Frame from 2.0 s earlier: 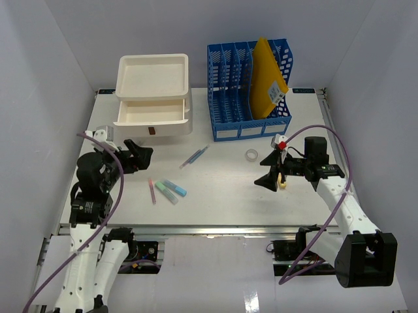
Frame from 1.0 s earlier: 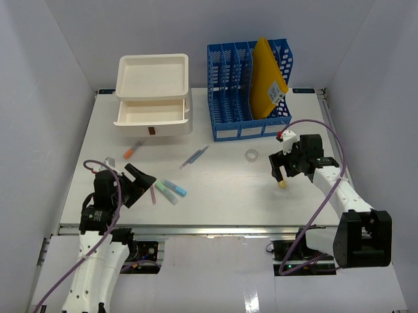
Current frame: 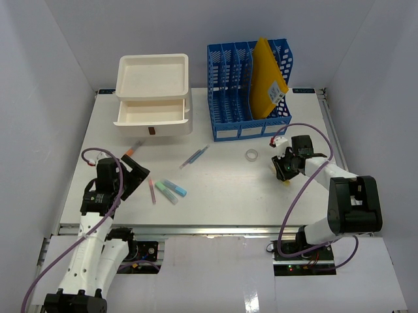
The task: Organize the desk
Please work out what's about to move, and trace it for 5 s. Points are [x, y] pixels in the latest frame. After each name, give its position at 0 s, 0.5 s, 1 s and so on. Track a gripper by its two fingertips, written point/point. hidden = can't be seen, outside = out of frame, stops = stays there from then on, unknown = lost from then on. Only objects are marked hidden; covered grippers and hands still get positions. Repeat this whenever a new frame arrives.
yellow highlighter: [280, 175] [236, 163] hidden hidden [161, 119] stops
robot's left gripper: [134, 186]/[147, 171] [129, 177]/[144, 162] [127, 164]/[144, 153] [126, 158]/[146, 151] [114, 154]/[132, 145] [118, 173]/[119, 154] [121, 162]/[117, 144] [131, 155]/[127, 139] [131, 159]/[127, 146] [130, 159]/[128, 151] [128, 159]/[127, 154]
robot's right gripper: [277, 177]/[282, 174] [245, 172]/[245, 165] [167, 113]/[166, 106] [158, 120]/[159, 103] [178, 112]/[183, 85] [232, 173]/[234, 150] [243, 176]/[247, 155] [244, 177]/[247, 157] [245, 177]/[249, 157] [246, 175]/[251, 156] [247, 175]/[252, 155]

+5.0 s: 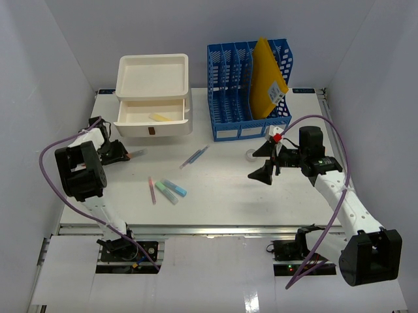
orange highlighter: [135, 155] [109, 150] [119, 120] [135, 110] [153, 105] stops
blue highlighter: [174, 188] [174, 188] [174, 188] [174, 188] [174, 188] [174, 188] [174, 188] [175, 188] [177, 184] [177, 168] [158, 125]
robot's left gripper: [127, 159]/[126, 155] [98, 157]/[96, 151] [102, 122]/[100, 116] [144, 107]/[144, 101] [144, 112]/[146, 93] [127, 115]/[141, 103] [123, 167]/[139, 159] [129, 183]/[144, 173] [141, 198]/[153, 186] [148, 207]/[158, 190] [148, 206]/[158, 189]
robot's right gripper: [247, 175]/[252, 155] [248, 175]/[253, 155] [249, 175]/[254, 155] [251, 175]/[256, 155] [243, 184]/[245, 163] [199, 208]/[199, 186] [180, 200]/[187, 182] [179, 194]/[184, 183] [183, 186]/[185, 181] [187, 173]/[188, 167] [168, 121]/[168, 114]

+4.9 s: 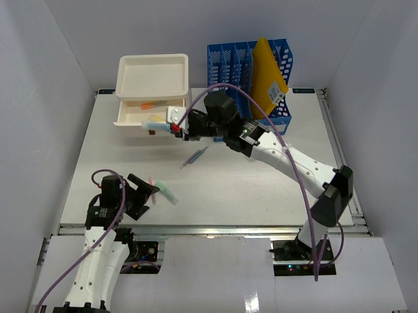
blue highlighter: [158, 127] [157, 113] [170, 115] stops
green highlighter: [167, 192] [167, 192] [167, 192] [167, 192] [167, 193] [167, 192] [167, 173] [156, 111] [145, 111] [147, 114] [148, 115]
robot's left gripper: [148, 206]/[158, 189] [149, 206]/[159, 188] [152, 206]/[162, 189] [152, 209]/[163, 193] [159, 203]/[169, 191] [166, 197]/[170, 192] [169, 185]/[173, 180] [150, 110]/[152, 104] [146, 114]/[147, 108] [143, 107]/[149, 89] [136, 139]/[147, 128]
robot's right gripper: [172, 132]/[172, 125] [165, 116]/[166, 110] [171, 115]/[176, 95] [221, 164]/[223, 139] [248, 170]/[252, 149] [250, 171]/[254, 150] stops

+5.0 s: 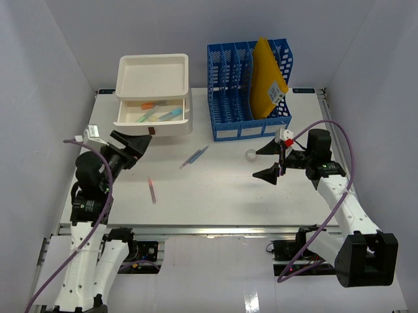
cream top drawer: [152, 115] [152, 115] [152, 115] [152, 115] [152, 115] [154, 104] stops
robot's left gripper: [140, 146]/[150, 135] [153, 165]/[160, 154] [155, 161]/[162, 150] [155, 160]/[161, 151] [152, 143]/[156, 135] [152, 120]/[157, 110] [153, 125]/[162, 114] [152, 133]/[165, 132] [150, 118]/[161, 118] [155, 120]/[156, 120] [156, 120]/[156, 120]

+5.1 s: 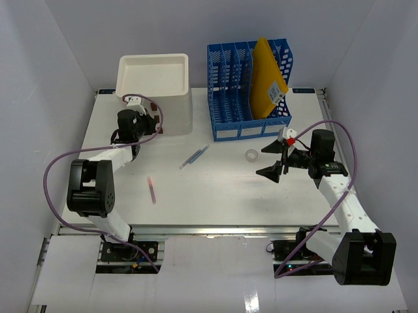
cream middle drawer: [157, 117] [157, 121] [157, 121] [157, 120] [157, 120] [156, 123] [155, 129] stops
robot's left gripper: [156, 121]/[156, 121] [153, 130]/[153, 130] [148, 141]/[157, 141] [150, 127]/[164, 126] [155, 125]/[158, 124] [154, 128]/[154, 128] [151, 149]/[152, 149] [147, 153]/[162, 150] [148, 169]/[162, 165] [150, 173]/[163, 169] [151, 174]/[164, 170]
robot's right gripper: [256, 171]/[261, 150] [256, 171]/[261, 151] [256, 173]/[260, 153] [255, 174]/[259, 155] [255, 175]/[259, 156] [255, 175]/[259, 156] [255, 176]/[259, 156] [253, 183]/[251, 161] [254, 163]/[252, 149] [252, 167]/[252, 159] [250, 164]/[250, 163]

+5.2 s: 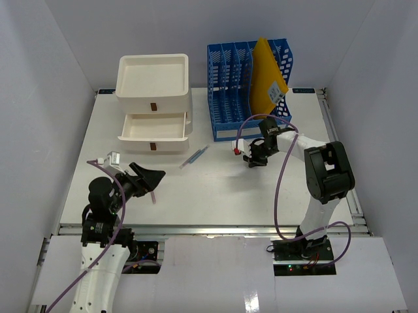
clear tape roll: [247, 162] hidden hidden [163, 136] [163, 136] [166, 129] [171, 121] [174, 119] [173, 119] hidden hidden
cream top drawer: [155, 102] [155, 102] [155, 102] [155, 102] [155, 102] [157, 97] [162, 91] stops
cream middle drawer: [155, 132] [155, 132] [155, 132] [155, 132] [155, 132] [158, 125] [164, 118] [167, 116] [167, 116] [167, 114] [168, 111]
cream drawer cabinet: [155, 94] [155, 94] [155, 94] [155, 94] [155, 94] [157, 90] [160, 84] stops
robot's left gripper: [152, 176]/[164, 171] [156, 184]/[167, 177] [159, 187]/[169, 181] [163, 183]/[169, 178] [157, 166]/[158, 165] [153, 147]/[156, 141] [156, 140]/[162, 130] [161, 136]/[166, 126] [159, 137]/[163, 128] [181, 138]/[186, 131] [185, 133]/[191, 124]
robot's right gripper: [249, 166]/[249, 165] [187, 152]/[186, 151] [164, 138]/[164, 131] [180, 138]/[180, 124] [239, 167]/[240, 164] [250, 161]/[251, 157] stops

